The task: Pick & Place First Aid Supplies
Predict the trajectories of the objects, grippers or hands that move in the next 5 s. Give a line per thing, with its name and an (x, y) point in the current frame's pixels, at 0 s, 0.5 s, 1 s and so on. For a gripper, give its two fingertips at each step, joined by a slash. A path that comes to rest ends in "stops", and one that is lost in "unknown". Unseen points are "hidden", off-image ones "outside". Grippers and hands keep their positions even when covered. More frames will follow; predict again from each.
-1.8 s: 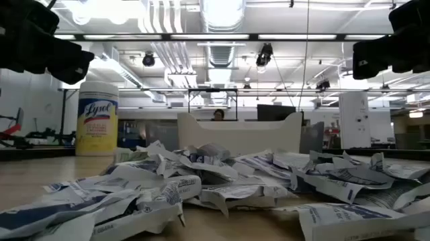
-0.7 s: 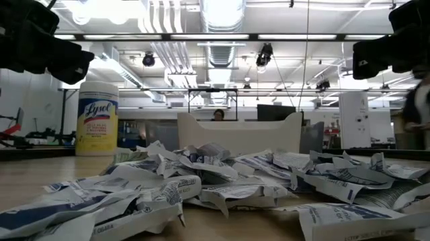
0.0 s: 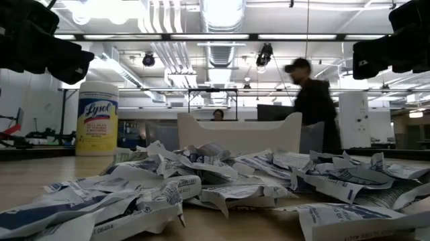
robot's left gripper: (91, 64)/(81, 58) (91, 64)/(81, 58) (93, 64)/(84, 57) (95, 51)/(87, 41) (95, 51)/(87, 42) (95, 52)/(86, 43) (93, 61)/(85, 53) (93, 64)/(84, 56) stops
robot's right gripper: (354, 48)/(354, 48) (354, 48)/(354, 48) (343, 55)/(342, 55) (337, 59)/(337, 59) (335, 61)/(335, 61) (347, 10)/(347, 10) (384, 60)/(384, 60) (376, 91)/(376, 91) (341, 86)/(341, 92) (350, 130)/(352, 135) (360, 139)/(353, 142)

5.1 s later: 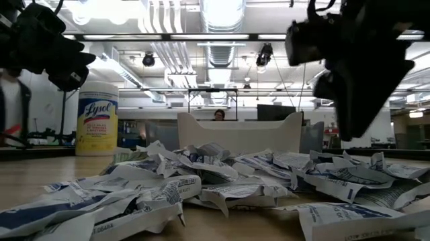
robot's right gripper: (350, 137)/(341, 140) (347, 140)/(334, 143) (349, 151)/(333, 152) (347, 162)/(331, 162) (347, 173)/(334, 171) (347, 172)/(338, 171) (351, 172)/(346, 171) (345, 167)/(341, 166) (340, 146)/(336, 146) (313, 125)/(310, 126) (245, 106)/(243, 107)

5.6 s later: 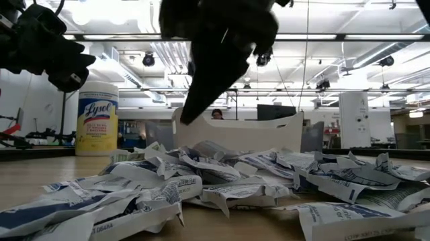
robot's right gripper: (183, 126)/(183, 126) (181, 129)/(181, 129) (181, 128)/(182, 127) (278, 80)/(275, 83) (362, 107)/(358, 111) (353, 133)/(352, 137) (327, 148)/(328, 148) (315, 160)/(318, 158) (320, 165)/(323, 162) (327, 172)/(331, 169) (356, 155)/(358, 151)

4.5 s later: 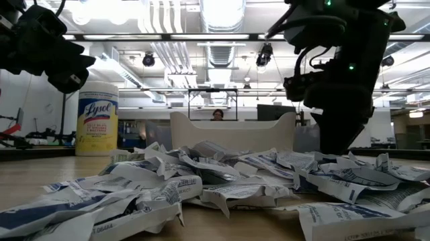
white and blue bandage packet: hidden (353, 164) (353, 164) (353, 164) (353, 164) (353, 164) (354, 123) (344, 66) (292, 57) (253, 65) (246, 91)
robot's right gripper: (327, 172)/(331, 169) (356, 155)/(358, 151) (359, 160)/(360, 159) (356, 164)/(358, 162) (360, 176)/(361, 174) (360, 171)/(361, 171) (370, 155)/(370, 156) (323, 31)/(323, 36) (274, 36)/(275, 38) (251, 69)/(252, 69) (241, 107)/(242, 107)

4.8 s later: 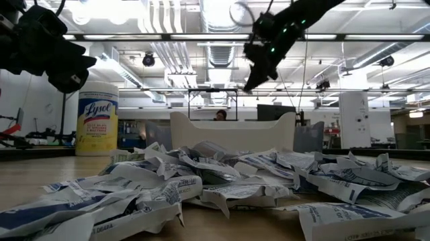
robot's right gripper: (244, 93)/(244, 93) (241, 126)/(242, 126) (237, 125)/(238, 125) (251, 99)/(253, 104) (280, 25)/(279, 36) (314, 20)/(315, 32) (317, 81)/(321, 90) (304, 127)/(308, 132) (300, 139)/(307, 142) (292, 135)/(302, 139) (291, 151)/(301, 154)

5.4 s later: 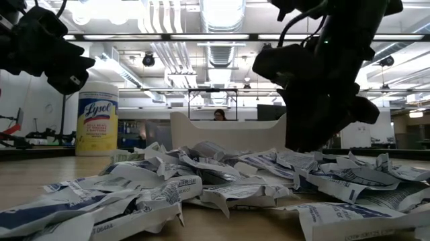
robot's right gripper: (289, 157)/(300, 160) (291, 166)/(303, 168) (291, 164)/(304, 167) (297, 167)/(309, 170) (302, 165)/(315, 167) (301, 157)/(313, 160) (316, 155)/(333, 162) (312, 155)/(330, 161) (313, 164)/(330, 171) (309, 162)/(323, 169) (310, 163)/(317, 166)

